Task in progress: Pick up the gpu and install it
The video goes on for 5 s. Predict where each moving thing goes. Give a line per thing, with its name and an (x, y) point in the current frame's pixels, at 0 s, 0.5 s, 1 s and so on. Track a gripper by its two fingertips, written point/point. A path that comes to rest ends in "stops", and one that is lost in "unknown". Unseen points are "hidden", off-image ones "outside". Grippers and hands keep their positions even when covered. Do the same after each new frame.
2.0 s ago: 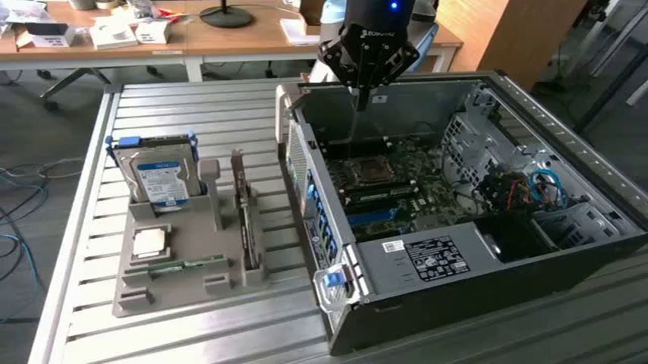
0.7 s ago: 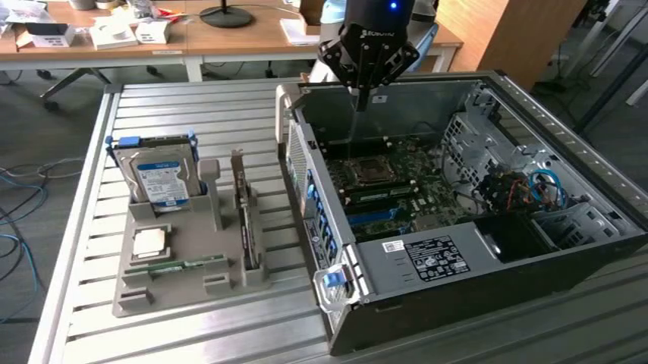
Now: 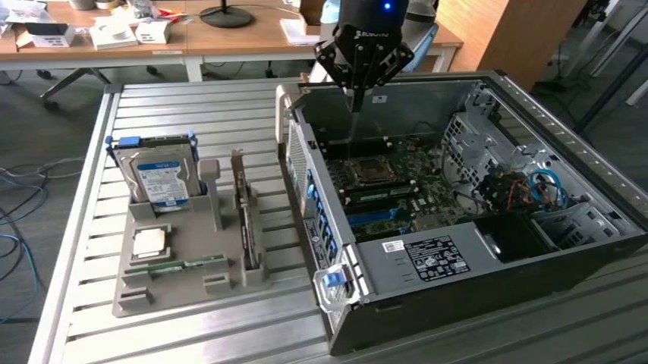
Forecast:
black two-finger robot gripper: (353, 111)/(358, 111) (348, 112)/(353, 112) (343, 114)/(348, 114) (337, 114)/(342, 114) (331, 115)/(336, 115) (325, 116)/(330, 116) (317, 117)/(322, 117) (306, 119)/(312, 119) (294, 120)/(300, 120) (283, 122)/(289, 122) (273, 124)/(279, 124)

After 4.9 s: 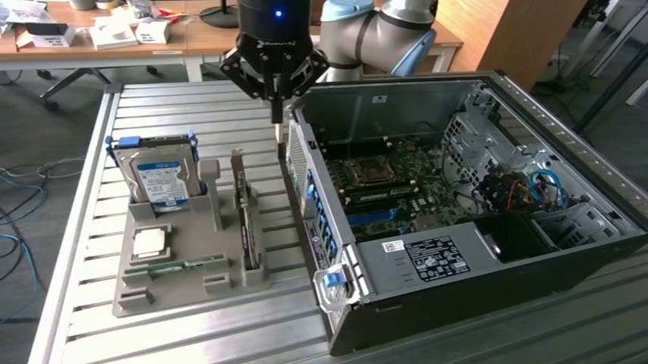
black two-finger robot gripper: (274, 123)/(280, 123) (266, 125)/(272, 125) (257, 126)/(263, 126) (249, 127)/(255, 127) (240, 128)/(246, 128) (237, 130)/(243, 130) (238, 134)/(244, 134) (239, 137)/(245, 137) (239, 142)/(245, 142) stops

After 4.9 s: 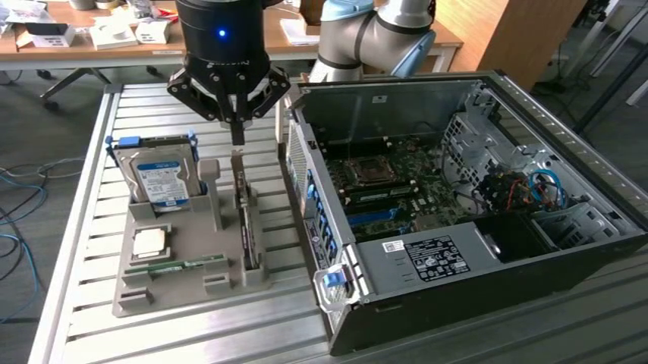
black two-finger robot gripper: (235, 145)/(242, 145) (235, 145)/(242, 145) (233, 145)/(243, 144) (230, 145)/(247, 144) (226, 145)/(250, 144) (224, 147)/(252, 145) (225, 152)/(253, 149) (225, 156)/(253, 154) (226, 160)/(253, 158) (226, 165)/(254, 162) (227, 169)/(254, 167)

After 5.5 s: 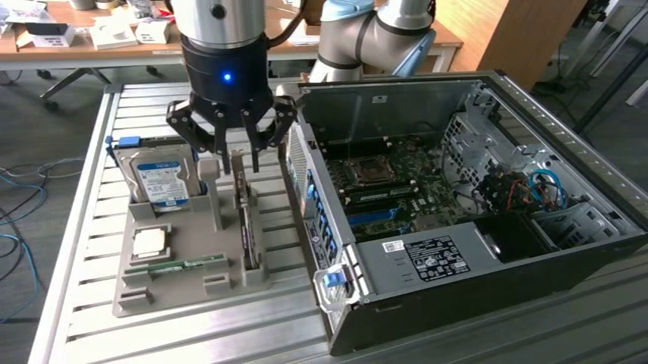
black two-finger robot gripper: (228, 174)/(255, 172) (228, 178)/(255, 176) (229, 182)/(256, 180) (229, 186)/(256, 184) (230, 190)/(256, 188) (230, 192)/(256, 190) (230, 195)/(257, 193) (231, 199)/(257, 196) (231, 202)/(257, 200) (232, 205)/(257, 203) (232, 208)/(257, 206)

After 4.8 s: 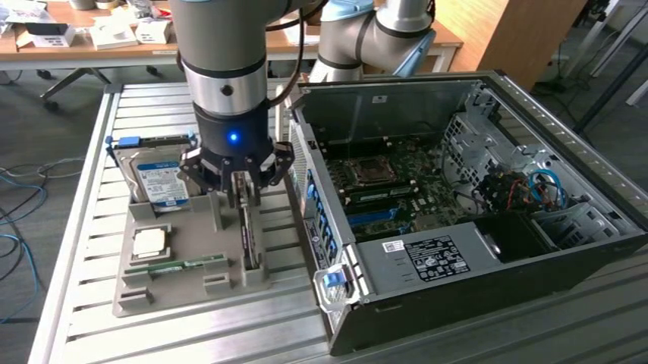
black two-finger robot gripper: (232, 207)/(257, 205) (232, 209)/(257, 207) (231, 209)/(256, 207) (232, 211)/(256, 209) (232, 214)/(256, 212) (233, 216)/(257, 214) (233, 217)/(257, 215) (232, 219)/(257, 217) (232, 222)/(256, 220) stops

